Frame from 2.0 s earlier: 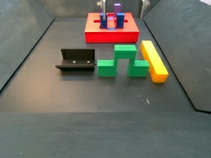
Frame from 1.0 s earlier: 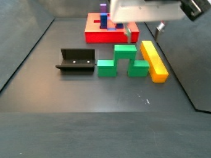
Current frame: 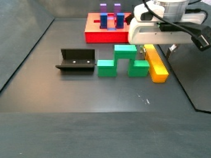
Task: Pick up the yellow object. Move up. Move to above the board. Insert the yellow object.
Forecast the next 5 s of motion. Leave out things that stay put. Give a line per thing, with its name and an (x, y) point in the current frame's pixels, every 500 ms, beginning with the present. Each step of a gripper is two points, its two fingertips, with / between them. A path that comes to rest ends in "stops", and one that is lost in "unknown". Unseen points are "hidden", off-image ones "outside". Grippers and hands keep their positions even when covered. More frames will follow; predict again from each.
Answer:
long yellow bar: (154, 61) (154, 61) (154, 61) (154, 61) (155, 61) (159, 60) (161, 60) (160, 59) (170, 40) (191, 8) hidden
gripper: (143, 59)/(166, 59) (144, 63)/(167, 63) (144, 63)/(167, 63) (144, 62)/(167, 62) (148, 62)/(162, 62) (151, 61)/(161, 61) (154, 61)/(164, 61) (151, 59)/(161, 59) (155, 47)/(166, 48) (170, 5)/(184, 5) outside

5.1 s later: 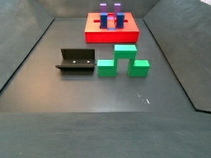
long yellow bar: hidden hidden hidden hidden (108, 1) (112, 4) (111, 5) (108, 6) (110, 5) stops
gripper: outside outside outside outside outside (107, 3)/(115, 3) (105, 4)/(113, 3) (102, 6)/(110, 5) (104, 5)/(112, 4) (107, 5)/(115, 5) (106, 5)/(114, 5)

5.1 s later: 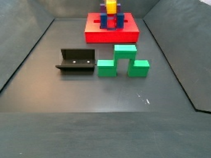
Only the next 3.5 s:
long yellow bar: (111, 5) (112, 8) (112, 11) (112, 13) (112, 14) (111, 18) stops
gripper: (106, 5)/(114, 5) (106, 9)/(115, 8) (107, 13)/(115, 12) (107, 15)/(115, 14) (107, 16)/(114, 15) (106, 21)/(114, 20) stops

